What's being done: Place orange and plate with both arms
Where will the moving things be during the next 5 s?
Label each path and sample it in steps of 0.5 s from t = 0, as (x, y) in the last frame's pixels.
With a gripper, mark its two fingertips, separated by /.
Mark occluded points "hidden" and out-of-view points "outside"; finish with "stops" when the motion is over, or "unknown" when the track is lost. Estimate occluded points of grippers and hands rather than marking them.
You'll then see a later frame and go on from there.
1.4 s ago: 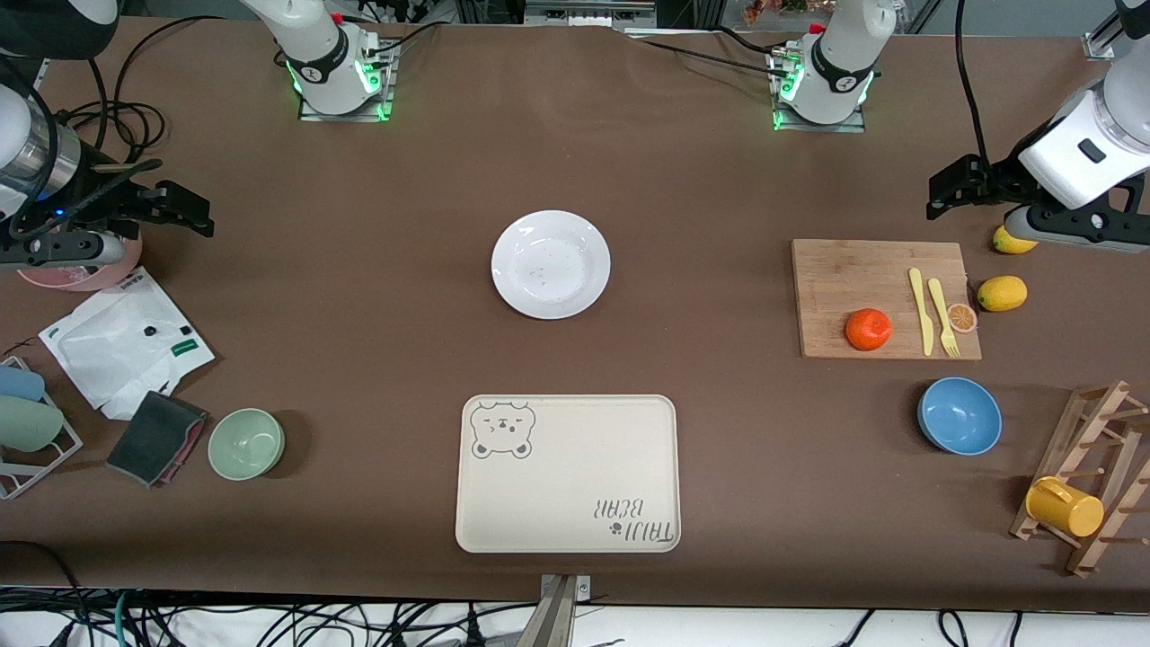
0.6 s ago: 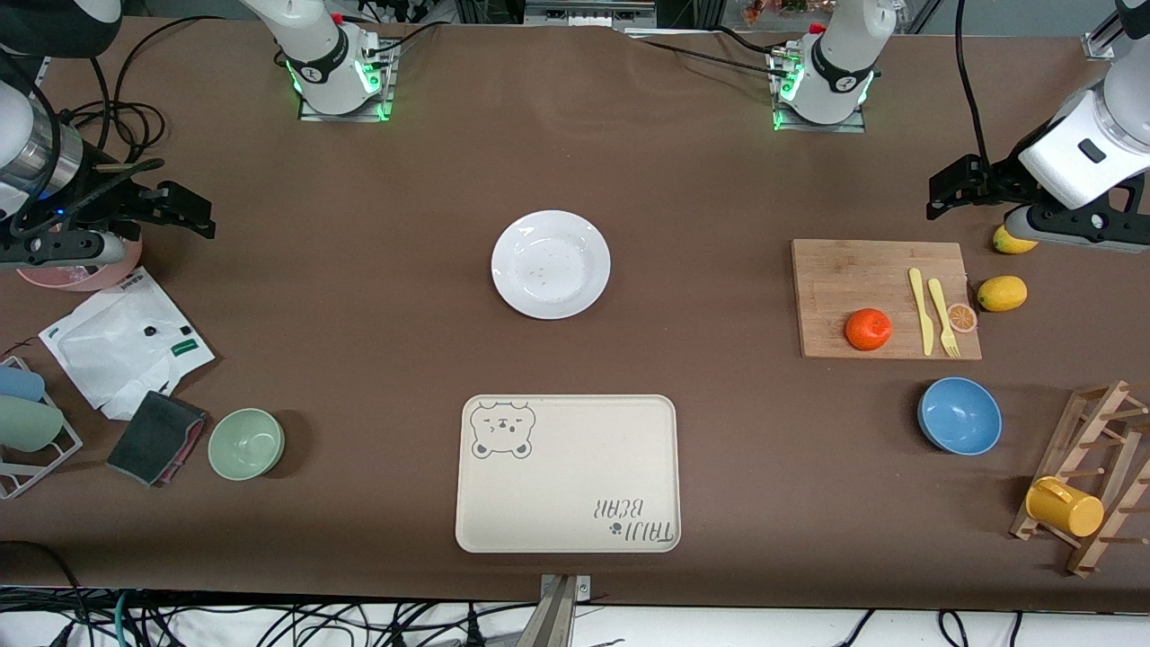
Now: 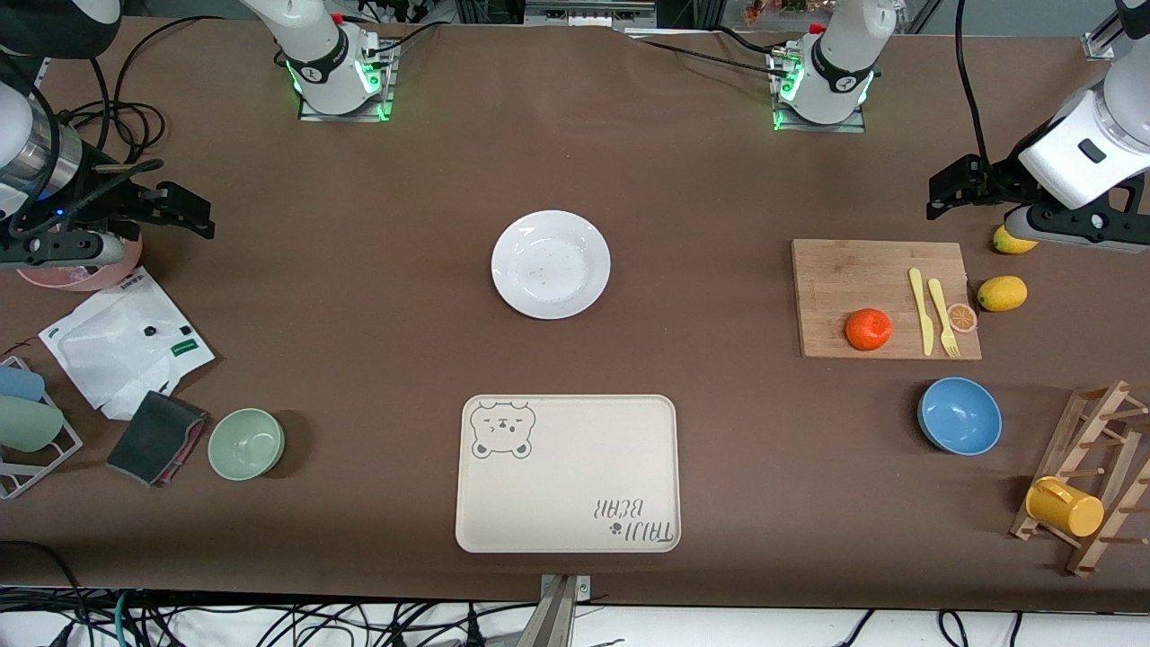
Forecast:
robot's left gripper: (932, 212)/(1003, 222) (932, 212)/(1003, 222) (932, 212)/(1003, 222) (936, 213)/(1008, 222) (906, 244)/(970, 252) (881, 305)/(938, 311) (865, 323)/(918, 328) (850, 326)/(901, 331) (845, 323)/(894, 330) stops

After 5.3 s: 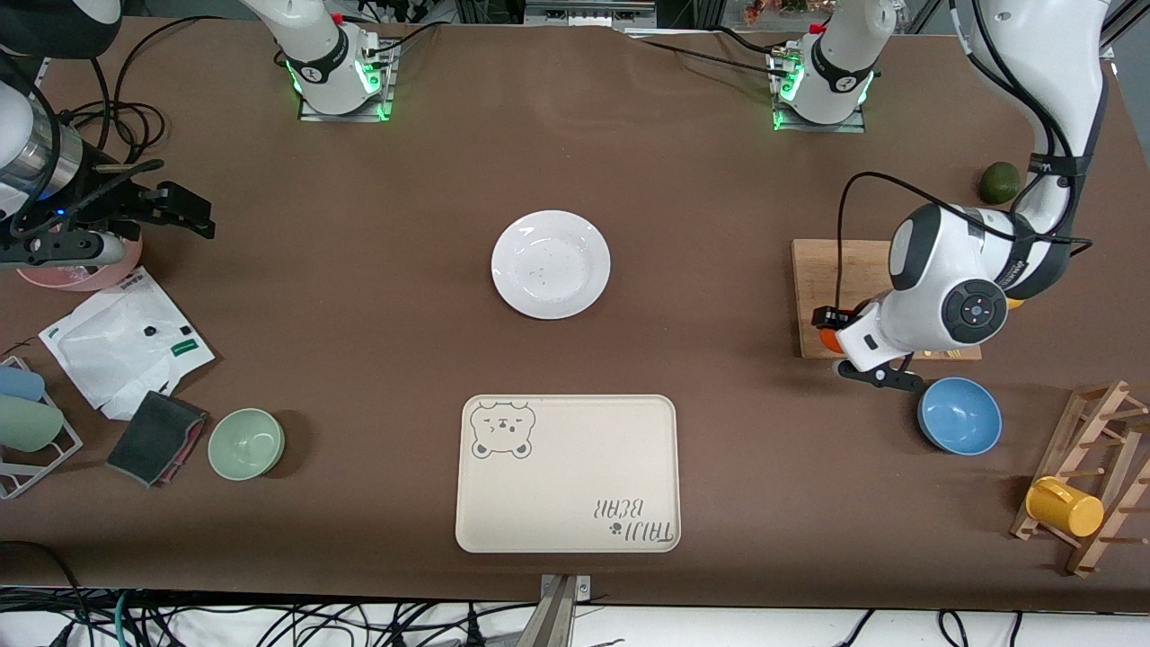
orange: (843, 332) hidden hidden hidden hidden (544, 261) stops
robot's left gripper: (824, 322)/(864, 331) (726, 301)/(767, 300) (606, 260)/(645, 247) (532, 260)/(564, 242) (525, 273)/(563, 249) (581, 279)/(621, 248) (695, 291)/(748, 276) (829, 312)/(883, 325) (905, 279)/(970, 300) (950, 245)/(1023, 261) (968, 225)/(1040, 238)
robot's right gripper: (141, 235)/(209, 232) (141, 235)/(209, 232) (141, 235)/(209, 232) (141, 235)/(209, 233) (141, 235)/(209, 233) (140, 235)/(208, 232) (153, 230)/(219, 227) (246, 257)/(302, 249) (327, 286)/(373, 278) (399, 282)/(436, 271) (430, 271)/(459, 257)

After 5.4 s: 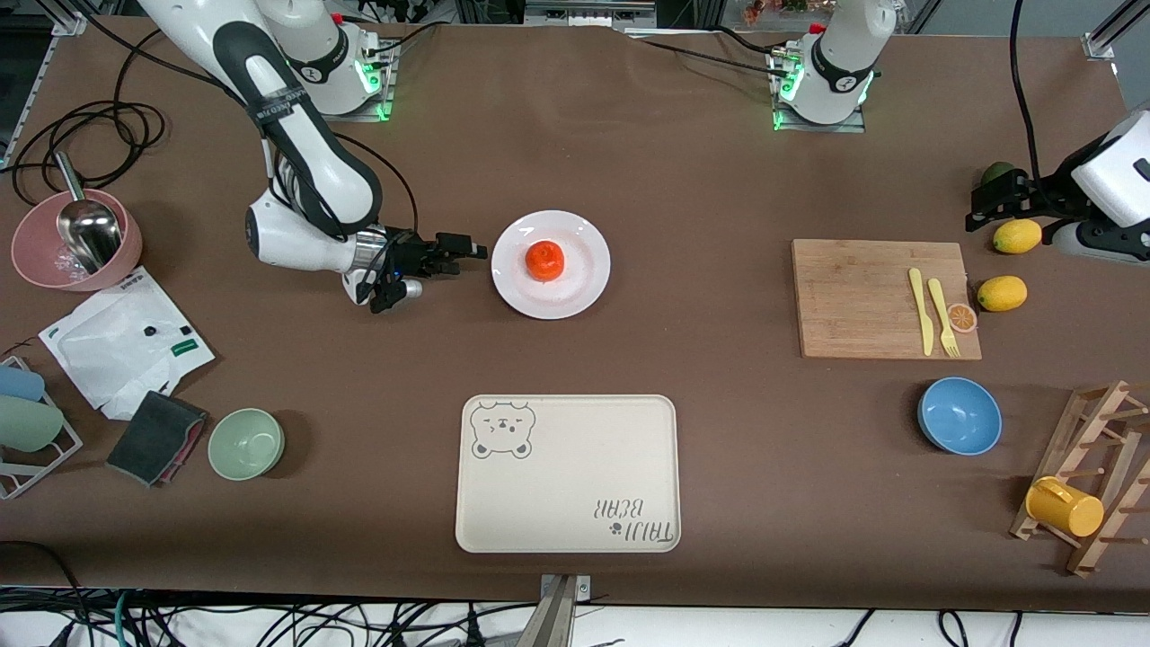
orange: (544, 261) (544, 261) (544, 261) (544, 261) (544, 261) (545, 261) (547, 261) (549, 264) (553, 274) (568, 339) (567, 415)
white plate: (550, 264) (550, 264) (550, 264) (550, 264) (550, 264) (550, 264) (553, 264) (555, 268) (558, 279) (573, 345) (572, 420)
robot's right gripper: (459, 269)/(485, 253) (472, 271)/(498, 257) (483, 272)/(506, 258) (488, 270)/(507, 260) (494, 269)/(508, 262) (502, 268)/(511, 262) (505, 266)/(509, 264) (507, 266)/(508, 265) (509, 273)/(510, 272) (521, 329)/(522, 329) (519, 407)/(520, 407)

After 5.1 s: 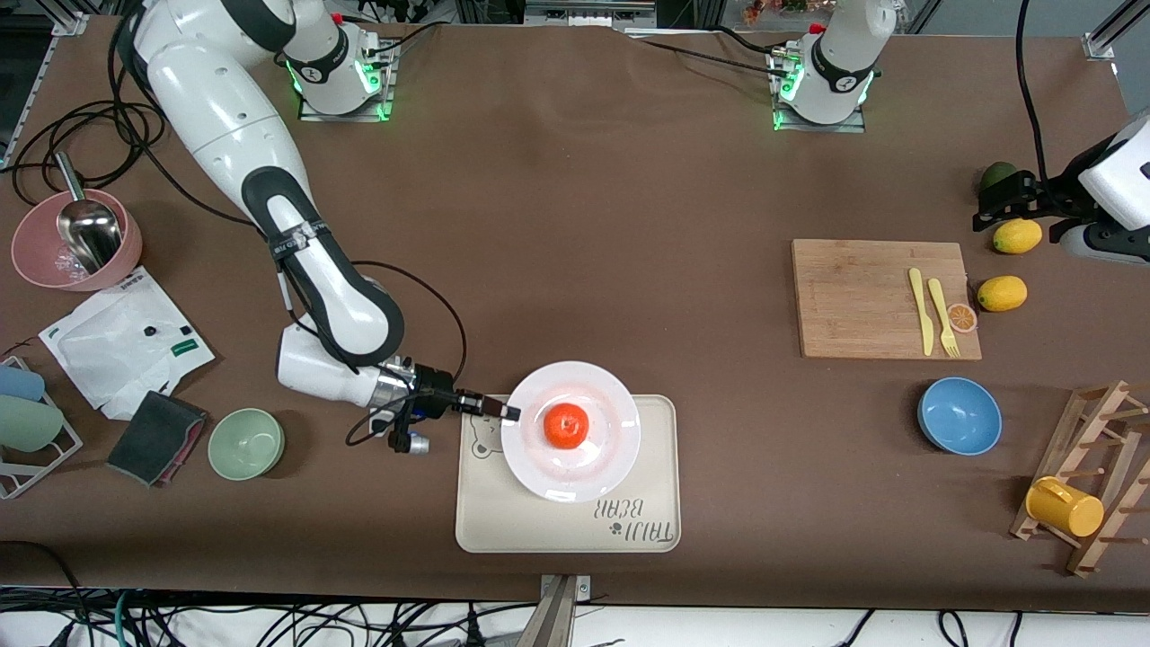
orange: (566, 426) (566, 449) stops
white plate: (571, 431) (571, 454) stops
robot's right gripper: (518, 416)/(519, 416) (522, 439)/(522, 439) (521, 439)/(523, 440) (515, 429)/(523, 429) (490, 413)/(501, 412) (452, 368)/(468, 364) (356, 309)/(396, 295) (260, 270)/(312, 253) (201, 242)/(264, 225) (179, 241)/(245, 225) (179, 240)/(245, 224)

